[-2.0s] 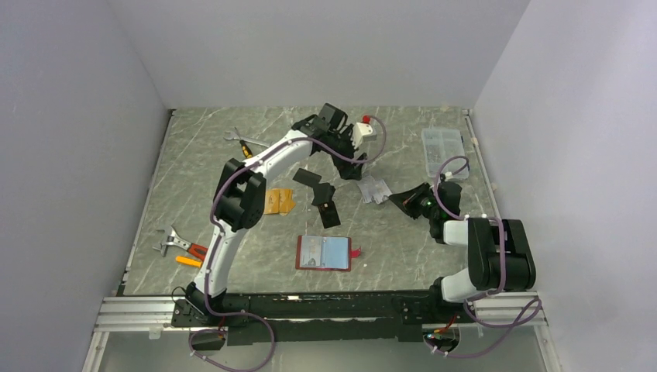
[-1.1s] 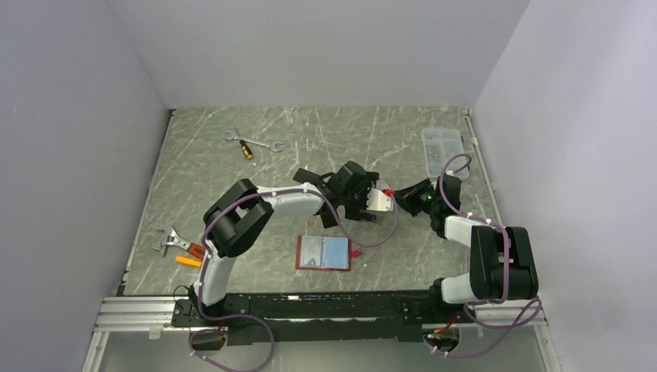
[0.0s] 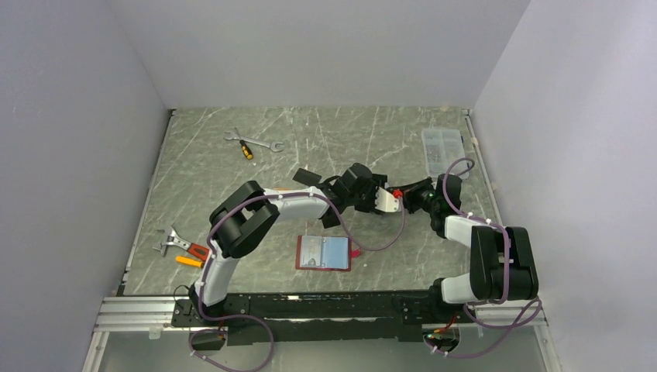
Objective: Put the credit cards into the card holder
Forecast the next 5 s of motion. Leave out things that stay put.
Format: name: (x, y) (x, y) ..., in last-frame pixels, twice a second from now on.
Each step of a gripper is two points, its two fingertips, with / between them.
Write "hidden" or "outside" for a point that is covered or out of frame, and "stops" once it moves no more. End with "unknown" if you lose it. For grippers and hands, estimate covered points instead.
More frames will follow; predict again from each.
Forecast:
silver credit card: hidden hidden hidden hidden (374, 188) (375, 186) (375, 182) (367, 177) (358, 174) (353, 178) (353, 178)
robot's left gripper: (377, 180)/(376, 200) (382, 193)/(382, 193) (369, 177)/(369, 177) (365, 176)/(365, 176) (365, 185)/(365, 185) (370, 185)/(370, 185) (365, 147)/(366, 180) (337, 174)/(346, 184) (346, 174)/(346, 176) (346, 165)/(345, 167) (348, 171)/(348, 171)
robot's right gripper: (389, 189)/(389, 189) (389, 191)/(389, 191) (392, 181)/(393, 195) (379, 170)/(379, 186) (375, 169)/(373, 185) (365, 174)/(365, 178) (372, 172)/(372, 173) (373, 166)/(373, 166) (354, 176)/(354, 176) (350, 181)/(350, 181) (350, 181)/(350, 181)

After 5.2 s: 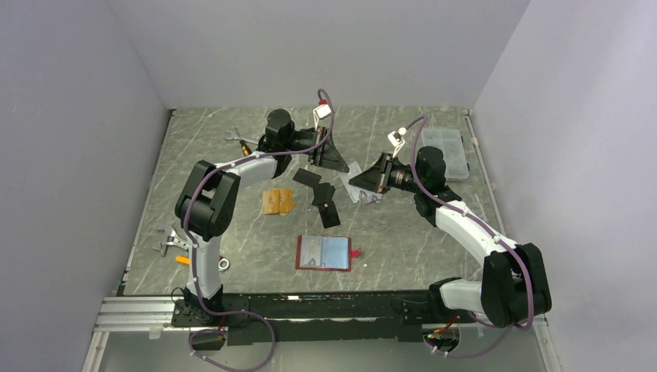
silver credit card: (353, 178) (358, 173) (362, 169) (366, 164) (373, 171) (379, 180) (374, 187) (349, 195) (327, 202) (324, 205) (327, 194)
robot's left gripper: (349, 170)/(349, 170) (352, 160)/(352, 160) (349, 157)/(349, 157) (347, 163)/(347, 163) (354, 159)/(354, 159) (362, 183)/(362, 183) (351, 173)/(363, 180) (333, 144)/(338, 159) (319, 189)/(317, 202) (320, 201)/(318, 209) (322, 198)/(322, 198)
robot's right gripper: (350, 181)/(350, 181) (353, 181)/(355, 181) (367, 177)/(368, 177) (376, 173)/(377, 173) (381, 180)/(381, 180) (386, 192)/(386, 192) (383, 196)/(383, 196) (356, 208)/(357, 208) (338, 208)/(338, 208) (334, 212)/(335, 212) (336, 206)/(339, 202)

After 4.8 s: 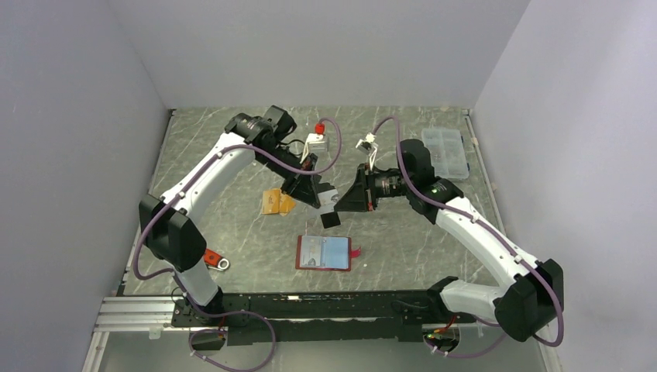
silver credit card: (327, 200) (327, 179) (328, 162) (334, 175) (341, 190) (351, 232) (357, 247) stops
robot's left gripper: (321, 205)/(321, 205) (320, 177)/(320, 177) (324, 167)/(324, 167) (324, 167)/(324, 167) (309, 165)/(317, 175) (262, 193)/(279, 212) (257, 203)/(270, 230) (246, 206)/(262, 231) (283, 224)/(297, 241) (291, 234)/(303, 244) (295, 237)/(306, 245)
robot's right gripper: (334, 208)/(335, 206) (343, 195)/(348, 192) (334, 172)/(337, 170) (328, 161)/(328, 161) (342, 187)/(342, 187) (355, 234)/(355, 234) (359, 245)/(359, 245) stops

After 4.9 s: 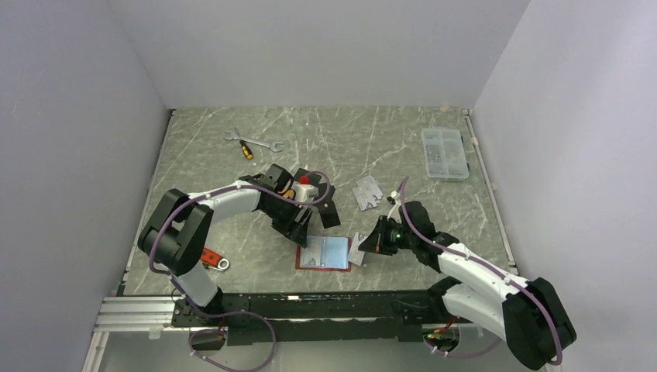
silver credit card: (358, 249) (356, 251) (357, 252) (357, 253) (357, 253) (355, 254) (356, 254) (347, 257) (341, 254) stops
robot's left gripper: (295, 237)/(306, 246) (295, 237)/(306, 245) (295, 237)/(306, 245) (295, 237)/(306, 245) (295, 237)/(306, 245) (295, 238)/(305, 245) (295, 238)/(305, 245) (295, 238)/(305, 245) (303, 236)/(312, 246) (312, 225)/(322, 238) (315, 231)/(325, 246)
robot's right gripper: (360, 247)/(360, 247) (358, 249)/(358, 249) (359, 251)/(359, 251) (360, 251)/(360, 251) (360, 252)/(360, 252) (357, 252)/(358, 252) (358, 252)/(358, 252) (350, 254)/(350, 254) (345, 252)/(345, 252) (341, 251)/(341, 251) (339, 250)/(339, 250)

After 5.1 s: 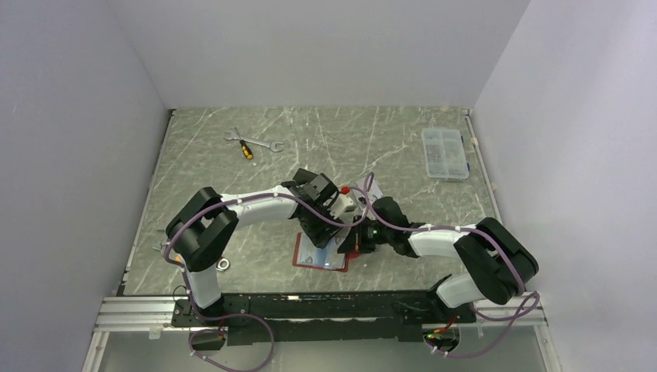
silver credit card: (336, 253) (340, 253) (342, 253) (337, 251) (329, 245) (318, 244) (316, 247) (323, 246) stops
robot's left gripper: (315, 232)/(324, 246) (314, 232)/(323, 246) (314, 232)/(322, 246) (310, 227)/(320, 242) (293, 209)/(304, 223) (285, 210)/(294, 226) (293, 219)/(297, 234) (295, 227)/(297, 239) (296, 222)/(297, 229) (297, 244)/(291, 254) (298, 250)/(293, 257)
robot's right gripper: (338, 250)/(339, 250) (344, 249)/(344, 249) (346, 250)/(346, 250) (341, 249)/(341, 249) (330, 243)/(330, 243) (318, 243)/(318, 243) (318, 245)/(319, 245) (326, 249)/(326, 249) (328, 242)/(328, 243) stops

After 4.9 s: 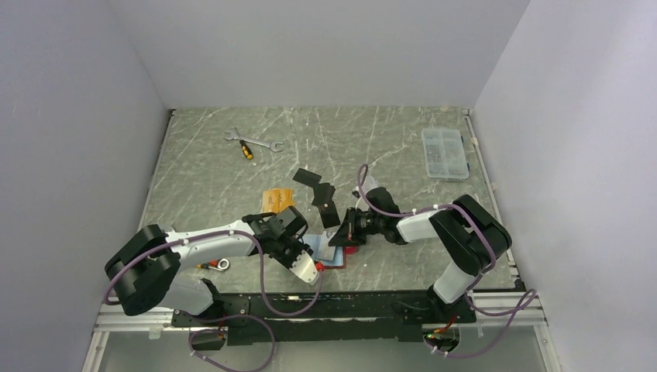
silver credit card: (327, 245) (329, 242) (332, 238) (336, 239) (337, 239) (336, 238) stops
robot's left gripper: (297, 251)/(293, 258) (298, 250)/(296, 253) (305, 260)/(305, 260) (306, 253)/(299, 264) (310, 224)/(296, 250) (298, 215)/(287, 243) (314, 247)/(295, 269) (313, 253)/(303, 261) stops
robot's right gripper: (329, 244)/(329, 244) (327, 244)/(327, 244) (333, 236)/(333, 236) (340, 238)/(340, 238) (336, 239)/(337, 239) (338, 235)/(338, 235) stops

